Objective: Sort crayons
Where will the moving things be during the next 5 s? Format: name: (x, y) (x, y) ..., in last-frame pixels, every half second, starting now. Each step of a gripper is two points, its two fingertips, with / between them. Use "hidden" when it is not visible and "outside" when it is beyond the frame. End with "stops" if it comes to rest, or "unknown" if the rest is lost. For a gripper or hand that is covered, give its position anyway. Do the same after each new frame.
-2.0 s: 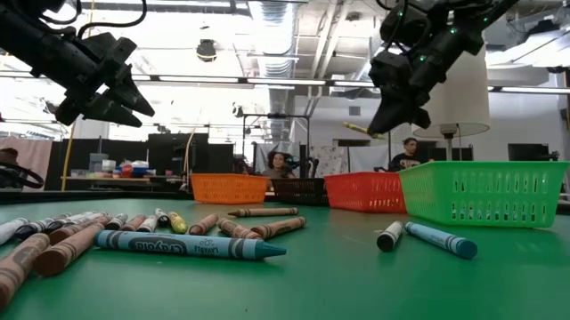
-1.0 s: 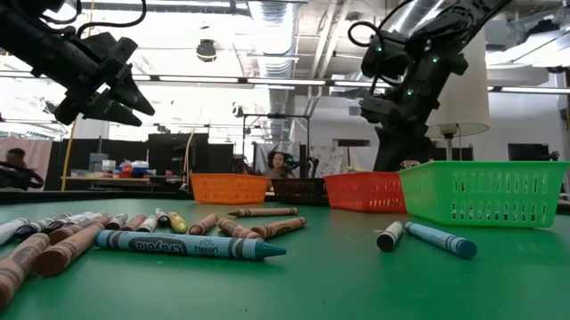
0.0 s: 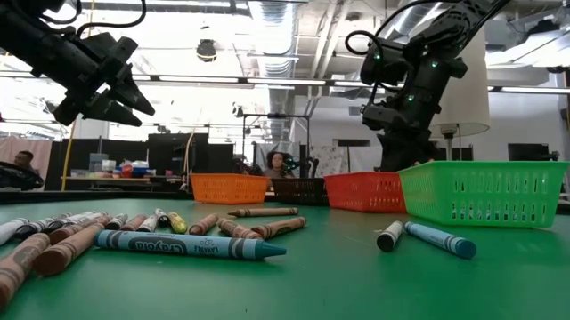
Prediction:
robot's left gripper: (143, 122)/(155, 112) (143, 122)/(155, 112) (143, 124)/(155, 113) (143, 124)/(155, 113) (146, 122)/(157, 111) (146, 123)/(157, 111) (145, 125)/(156, 111) (145, 125)/(156, 112) (145, 126)/(156, 113) (147, 135)/(158, 123) (146, 143)/(158, 132)
robot's right gripper: (380, 183)/(383, 184) (378, 179)/(381, 180) (355, 155)/(358, 156) (322, 122)/(323, 124) (292, 73)/(293, 77) (295, 57)/(295, 62) (306, 35)/(305, 41) (309, 31)/(309, 38) (309, 30)/(309, 37) (329, 20)/(328, 28) (301, 38)/(301, 44)

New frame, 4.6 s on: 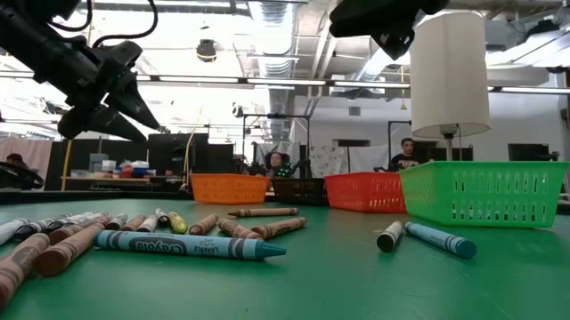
brown crayon: (264, 212) (264, 212) (264, 212) (264, 212) (264, 212) (264, 212) (267, 212) (266, 212) (255, 197) (245, 171) (246, 141)
robot's right gripper: (332, 23)/(331, 30) (283, 68)/(284, 71) (284, 132)/(283, 131) (281, 158)/(275, 153) (279, 200)/(271, 193) (281, 222)/(272, 216) (281, 226)/(281, 225) (278, 221)/(278, 221) (269, 204)/(269, 204) (250, 164)/(250, 164) (247, 136)/(247, 136)

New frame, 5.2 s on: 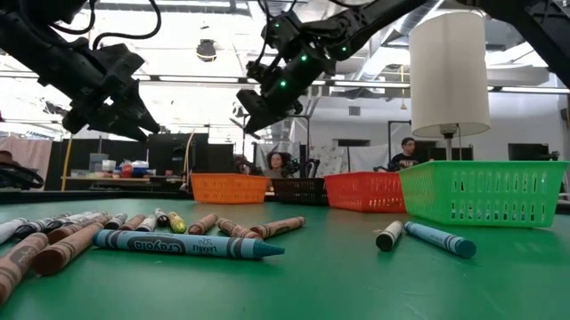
brown crayon: (247, 130) (268, 148) (290, 167) hidden hidden hidden hidden hidden hidden hidden hidden
robot's right gripper: (249, 128)/(250, 128) (289, 147)/(290, 147) (301, 164)/(301, 164) (308, 178)/(308, 178) (307, 181)/(307, 181) (307, 182)/(310, 181) (284, 156)/(286, 157) (297, 145)/(292, 148) (299, 129)/(290, 131) (308, 130)/(290, 132) (295, 185)/(272, 182)

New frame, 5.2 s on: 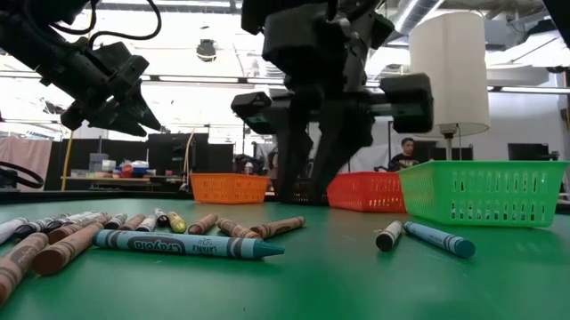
brown crayon: (278, 228) (278, 228) (272, 228) (261, 227) (257, 221) (257, 209) (253, 186) (259, 169) (275, 169) (288, 164) (297, 155)
brown crayon: (239, 230) (239, 230) (232, 230) (215, 230) (205, 228) (209, 228) stops
brown crayon: (203, 225) (203, 225) (201, 225) (195, 225) stops
robot's right gripper: (306, 197)/(281, 194) (301, 212)/(276, 207) (301, 242)/(278, 236) (294, 243)/(293, 243) (293, 238)/(292, 238) (276, 208)/(276, 208) (272, 185)/(271, 185) (271, 164)/(270, 164) (287, 167)/(287, 167) (297, 160)/(297, 160) (306, 150)/(307, 150)

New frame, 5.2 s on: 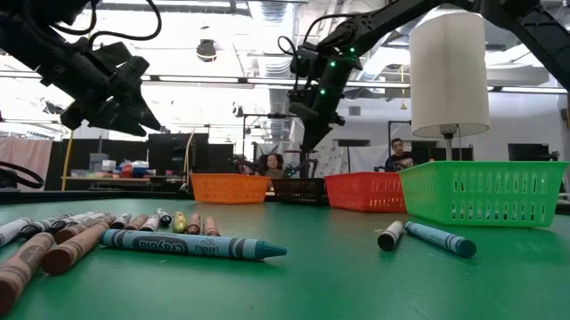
brown crayon: (301, 151) (303, 152) (310, 163) (314, 173) (312, 176) (311, 180) hidden hidden hidden hidden hidden
robot's right gripper: (305, 149)/(305, 149) (307, 150)/(307, 150) (319, 166)/(319, 165) (319, 171)/(319, 171) (315, 178)/(315, 178) (314, 177)/(314, 177) (313, 177)/(314, 177) (312, 187)/(313, 187) (314, 191)/(317, 191) (314, 191)/(316, 191) (303, 160)/(305, 160)

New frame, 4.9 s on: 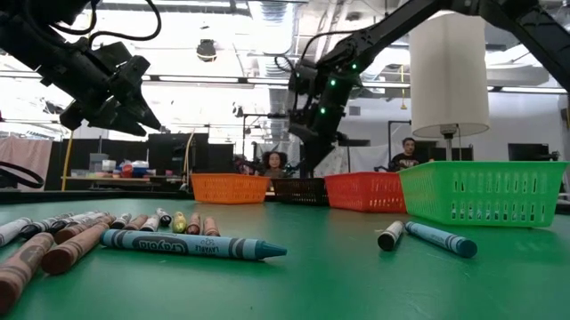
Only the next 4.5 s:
robot's right gripper: (306, 169)/(308, 169) (284, 119)/(286, 119) (268, 97)/(269, 97) (305, 74)/(306, 75) (295, 102)/(296, 103) (281, 92)/(281, 94) (280, 92)/(278, 95) (310, 60)/(305, 68) (322, 78)/(322, 88) (316, 94)/(320, 101)

